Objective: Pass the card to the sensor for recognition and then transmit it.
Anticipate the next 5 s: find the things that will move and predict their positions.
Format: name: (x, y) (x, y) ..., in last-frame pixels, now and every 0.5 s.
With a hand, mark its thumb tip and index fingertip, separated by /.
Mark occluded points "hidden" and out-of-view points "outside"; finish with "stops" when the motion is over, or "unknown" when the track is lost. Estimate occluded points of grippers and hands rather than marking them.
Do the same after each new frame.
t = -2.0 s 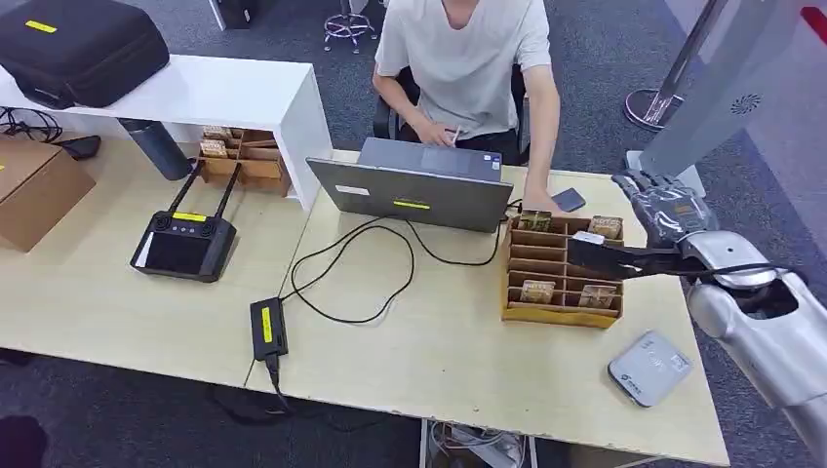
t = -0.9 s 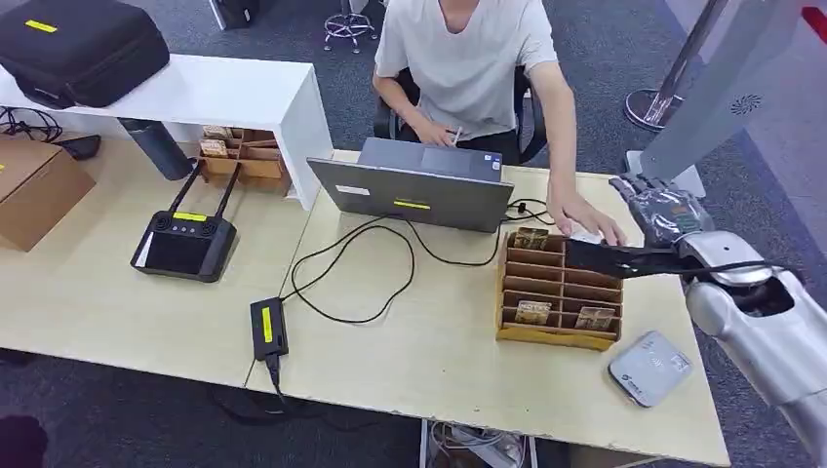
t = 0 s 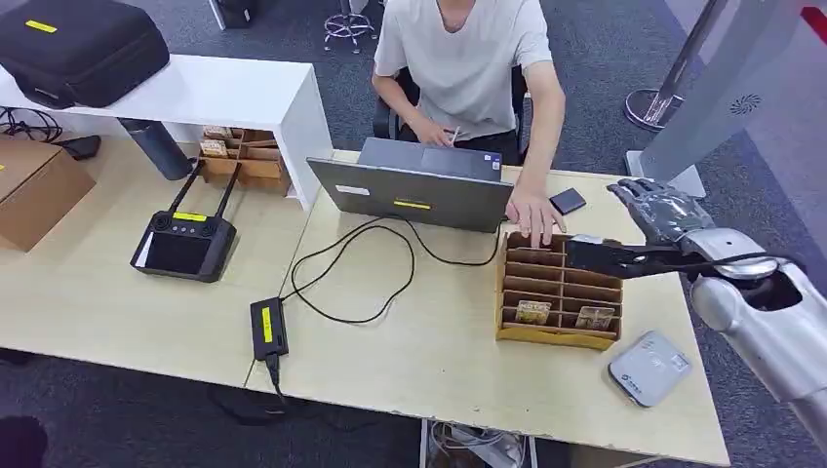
robot hand: (633, 222)/(609, 186) (627, 241)/(607, 202) (626, 257)/(610, 214) (628, 271)/(616, 225) (628, 280)/(619, 231) (617, 270)/(605, 220) (606, 261)/(591, 209) (610, 251)/(593, 200) (620, 264)/(606, 214) (620, 271)/(615, 239) (618, 276)/(622, 261)
human hand on the right: (510, 217)/(525, 237) (495, 140)/(495, 156) (481, 111)/(477, 127) (469, 116)/(466, 131) (459, 120)/(457, 134) stops

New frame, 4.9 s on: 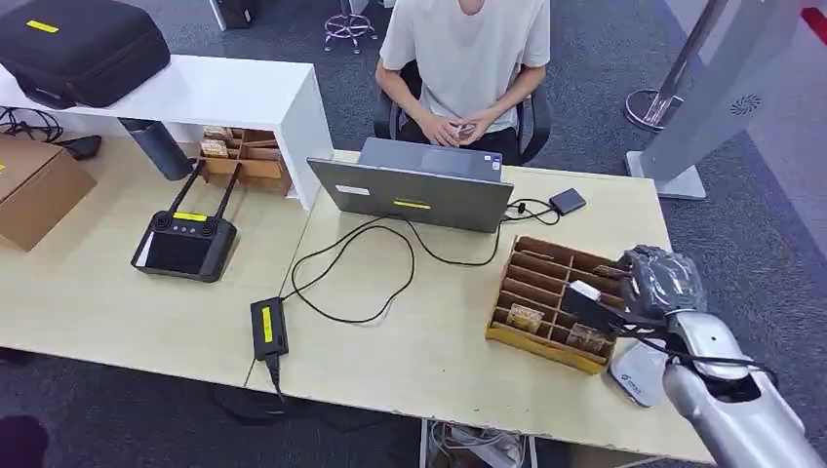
brown printed card: (611, 274) (612, 275) (616, 273) (622, 248) (618, 202) (598, 166) (579, 131) hidden hidden hidden hidden
robot hand: (618, 275)/(622, 261) (619, 276)/(622, 263) (624, 275)/(625, 261) (631, 249)/(630, 231) (626, 200)/(625, 179) (608, 167)/(606, 144) (589, 133)/(588, 109) (590, 126)/(583, 82) (601, 117)/(588, 62) (669, 116)/(658, 59) (752, 115)/(746, 54)
human hand on the left: (461, 125)/(460, 142) (461, 126)/(460, 142) (461, 127)/(460, 142) (462, 125)/(459, 143) (461, 126)/(454, 145) (456, 133)/(447, 147) (451, 141)/(439, 149) (450, 140)/(439, 149) (442, 135)/(434, 146) (442, 135)/(433, 146) (453, 135)/(442, 147)
human hand on the right: (459, 122)/(459, 137) (459, 122)/(459, 137) (458, 122)/(459, 137) (470, 122)/(469, 139) (501, 123)/(499, 144) (530, 128)/(534, 147) (560, 133)/(569, 150) (524, 140)/(529, 156) (430, 146)/(430, 159) (387, 126)/(389, 139) (409, 105)/(411, 117)

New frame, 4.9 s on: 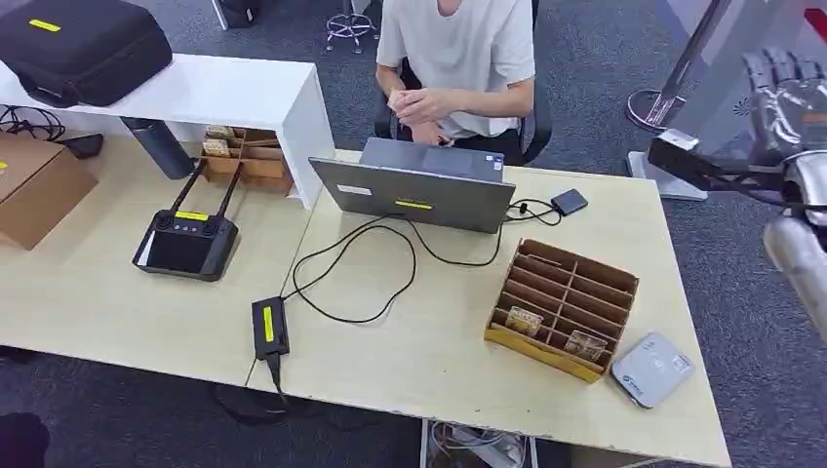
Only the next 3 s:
human hand on the left: (450, 138)/(437, 147) (465, 124)/(465, 143) (469, 124)/(468, 143) (459, 119)/(457, 134) (438, 154)/(415, 165) stops
human hand on the right: (394, 100)/(397, 111) (467, 125)/(467, 141) (470, 127)/(469, 141) (479, 135)/(476, 147) (486, 142)/(481, 151) stops

